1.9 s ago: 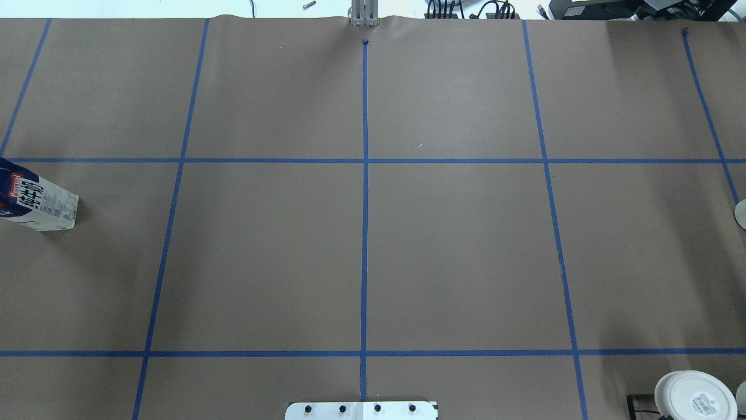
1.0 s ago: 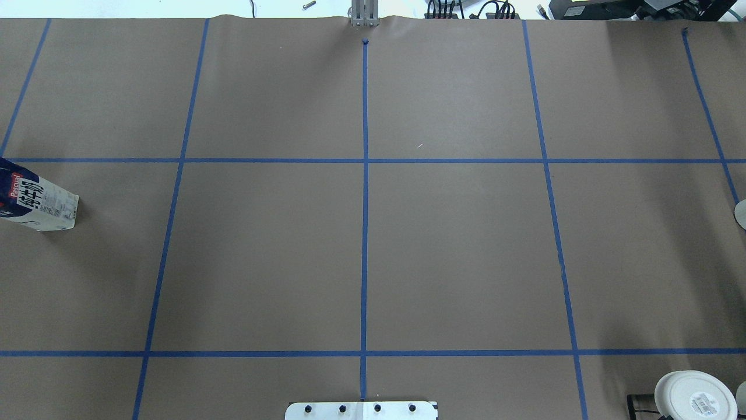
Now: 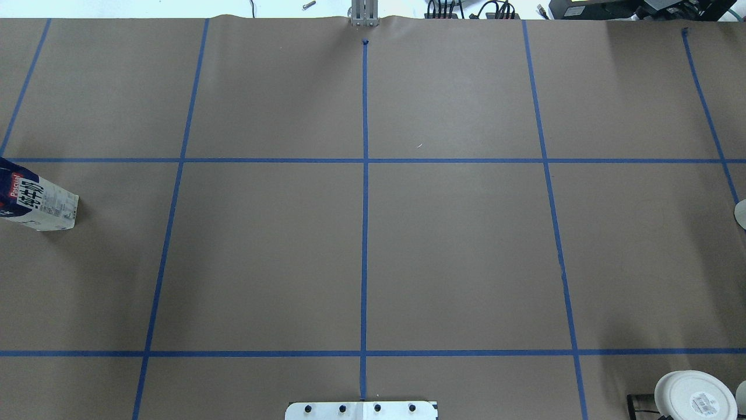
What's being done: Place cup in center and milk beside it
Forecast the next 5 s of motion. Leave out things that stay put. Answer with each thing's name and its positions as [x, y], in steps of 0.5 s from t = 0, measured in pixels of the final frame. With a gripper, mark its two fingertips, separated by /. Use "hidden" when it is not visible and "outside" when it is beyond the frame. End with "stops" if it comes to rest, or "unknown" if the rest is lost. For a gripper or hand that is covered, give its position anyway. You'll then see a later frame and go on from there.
white mug: [742, 213] [742, 213] [742, 213] [735, 191] [700, 140] [586, 127] [484, 168] [412, 219] [388, 229] [377, 233] [377, 233]
robot's right gripper: outside outside outside outside [707, 129]/[709, 128] [573, 112]/[575, 111] [455, 161]/[457, 161] [393, 214]/[395, 214] [367, 228]/[370, 227] [360, 227]/[363, 227] [356, 229]/[358, 228]

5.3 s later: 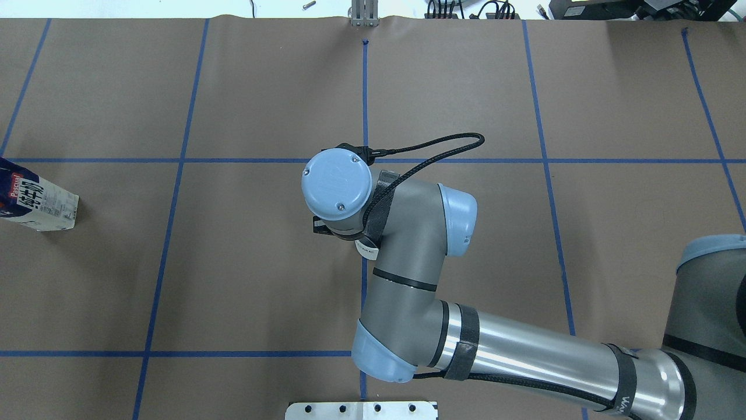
blue and white milk carton: [33, 198] [33, 198] [33, 198] [33, 198] [33, 198] [33, 198] [33, 198] [33, 198] [33, 198] [38, 187] [53, 172]
robot's left gripper: outside outside outside outside outside outside outside outside/[0, 181] outside/[15, 186] outside/[10, 181] outside/[24, 159]
robot's right gripper: [354, 230]/[359, 229] [333, 193]/[370, 193] [442, 87]/[492, 83] [665, 72]/[713, 57] outside outside stops

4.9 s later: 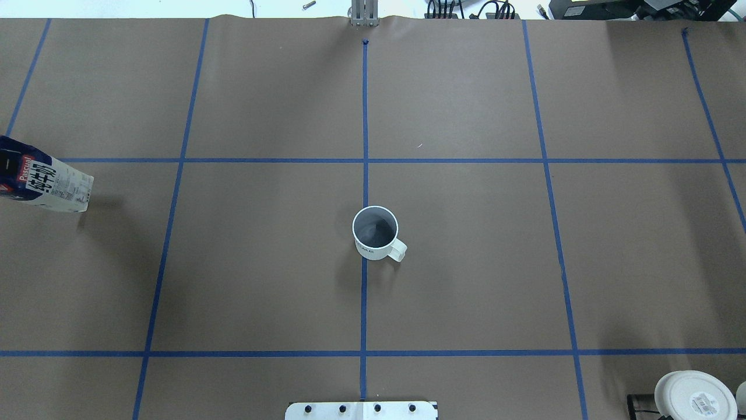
blue and white milk carton: [42, 177] [121, 153] [241, 188] [303, 223] [320, 227] stops
robot's left gripper: outside/[18, 165] [84, 132]/[108, 131] [224, 174]/[249, 172] [286, 209]/[311, 208] [308, 213]/[331, 213] [311, 214]/[335, 213] [283, 197]/[336, 195] [205, 154]/[262, 160] [23, 101]/[78, 118] outside outside

